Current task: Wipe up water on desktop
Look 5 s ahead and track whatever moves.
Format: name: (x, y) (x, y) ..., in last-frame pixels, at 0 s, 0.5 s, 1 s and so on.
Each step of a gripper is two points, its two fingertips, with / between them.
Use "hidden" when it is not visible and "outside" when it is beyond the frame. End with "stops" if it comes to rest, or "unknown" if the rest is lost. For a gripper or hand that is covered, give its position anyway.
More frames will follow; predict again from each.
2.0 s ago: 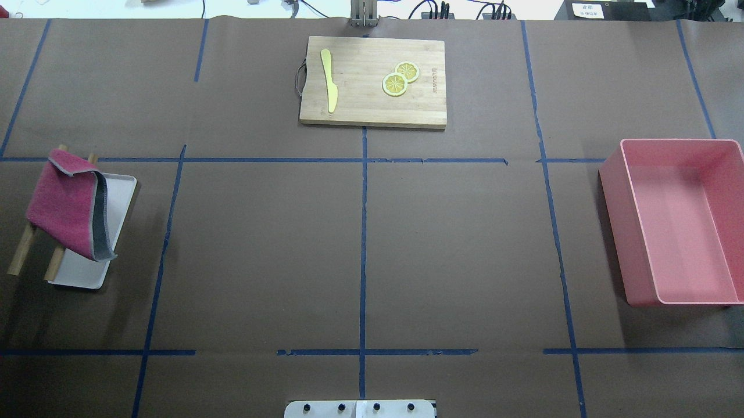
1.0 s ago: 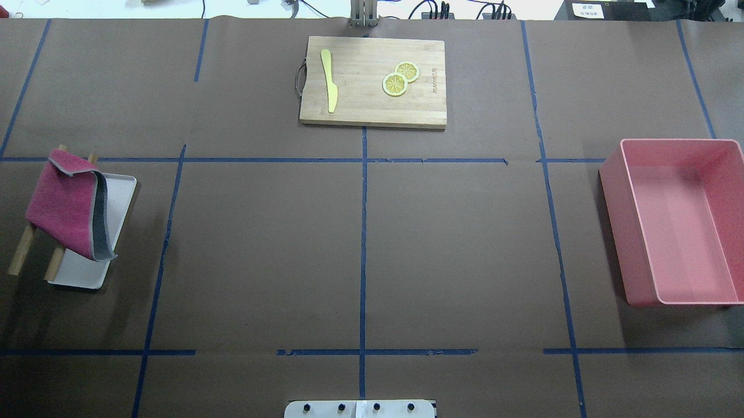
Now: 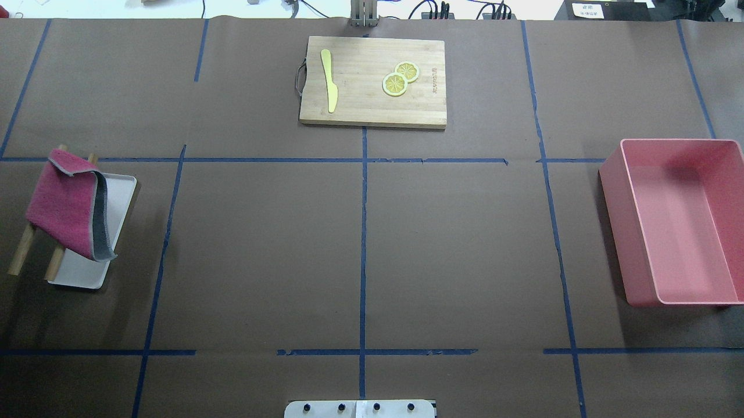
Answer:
pink cloth with grey edge: (71, 206) (71, 206) (71, 206) (71, 206) (71, 206) (71, 205) (69, 203) (56, 195) (43, 186) (29, 171) (56, 122)
robot's left gripper: outside outside outside (11, 177)/(49, 169) (22, 184)/(55, 178) (33, 185)/(53, 181) (40, 185)/(48, 184) (43, 185)/(44, 184) (18, 168)/(20, 167) outside (18, 78)/(19, 77)
robot's right gripper: outside outside outside outside outside outside outside outside outside outside (699, 102)/(739, 101)

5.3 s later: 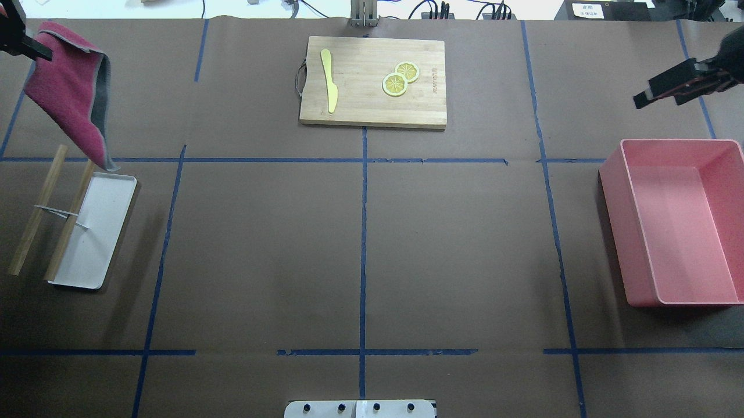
pink cloth with grey edge: (73, 91) (145, 106) (207, 123) (264, 142) (320, 161) (338, 169) (346, 175) (355, 180) (354, 181) (352, 182) (352, 190)
robot's left gripper: (47, 59)/(49, 58) (117, 78)/(119, 77) (203, 98)/(204, 97) (270, 103)/(271, 101) (312, 135)/(313, 133) (334, 153)/(335, 151) (343, 156)/(344, 154) (341, 157)/(342, 155) stops
robot's right gripper: (634, 104)/(672, 100) (500, 103)/(541, 99) (398, 157)/(444, 141) (345, 204)/(391, 178) (338, 209)/(383, 181) (337, 210)/(383, 182) (335, 213)/(381, 185) (336, 216)/(381, 187) (338, 214)/(370, 195) (352, 204)/(353, 204) (349, 203)/(351, 203)

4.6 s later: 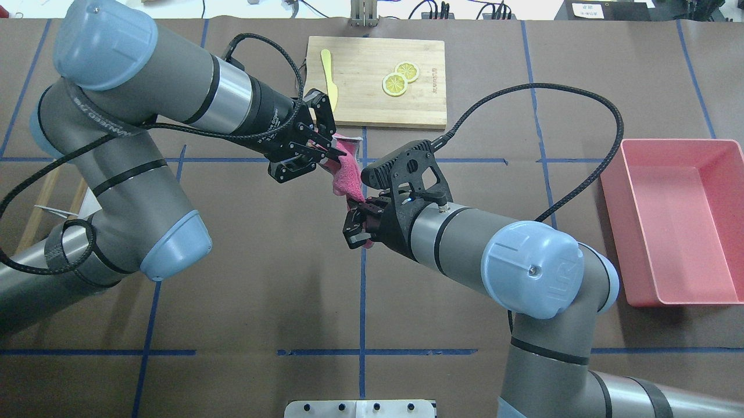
pink cloth with grey edge: (352, 182) (351, 192) (351, 203) (350, 213) (386, 221) (437, 260) (458, 280) (435, 287) (446, 274) (474, 244) (501, 215)
robot's left gripper: (339, 158)/(340, 156) (332, 168)/(344, 146) (319, 180)/(347, 129) (308, 172)/(339, 123) (245, 164)/(285, 122) (165, 157)/(219, 132) (84, 144)/(143, 134) (4, 132)/(64, 134) outside/(42, 134) stops
robot's right gripper: (351, 204)/(352, 204) (349, 203)/(350, 203) (350, 203)/(351, 203) (352, 202)/(353, 201) (387, 208)/(388, 208) (444, 242)/(445, 242) (468, 265)/(469, 265) (440, 277)/(441, 276) (454, 264)/(455, 264) (490, 221)/(491, 221) (532, 179)/(533, 179)

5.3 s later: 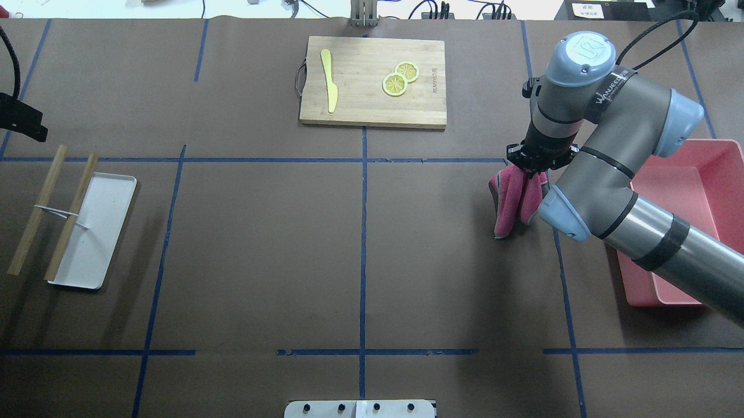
pink cloth with grey edge: (517, 196) (495, 229) (462, 276) (440, 299) (456, 242) (481, 197) (489, 172) (529, 154) (660, 154) (714, 160) (681, 192)
robot's left gripper: outside/(41, 135) outside/(41, 135) outside/(40, 134) outside/(38, 132) outside/(37, 131) outside/(36, 130) outside/(36, 131) outside/(35, 131) outside/(17, 129) outside outside
robot's right gripper: (531, 178)/(532, 178) (494, 217)/(495, 217) (455, 273)/(456, 273) (430, 296)/(431, 296) (449, 230)/(450, 230) (476, 186)/(477, 186) (489, 156)/(490, 156) (544, 136)/(545, 136) (694, 131)/(695, 131) outside outside

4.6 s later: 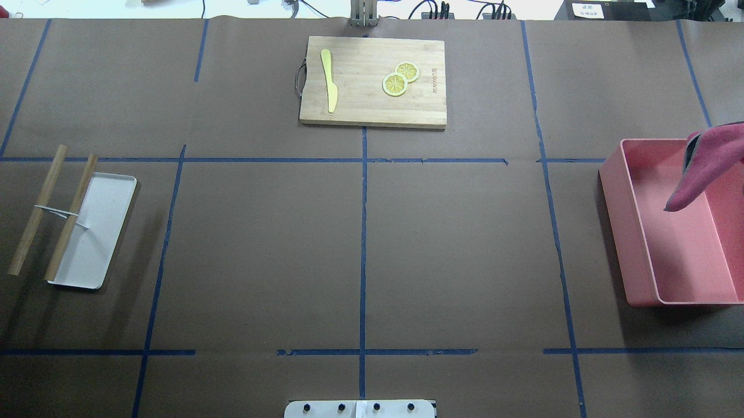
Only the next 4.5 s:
pink cloth with grey edge: (715, 163) (670, 201) (665, 206) stops

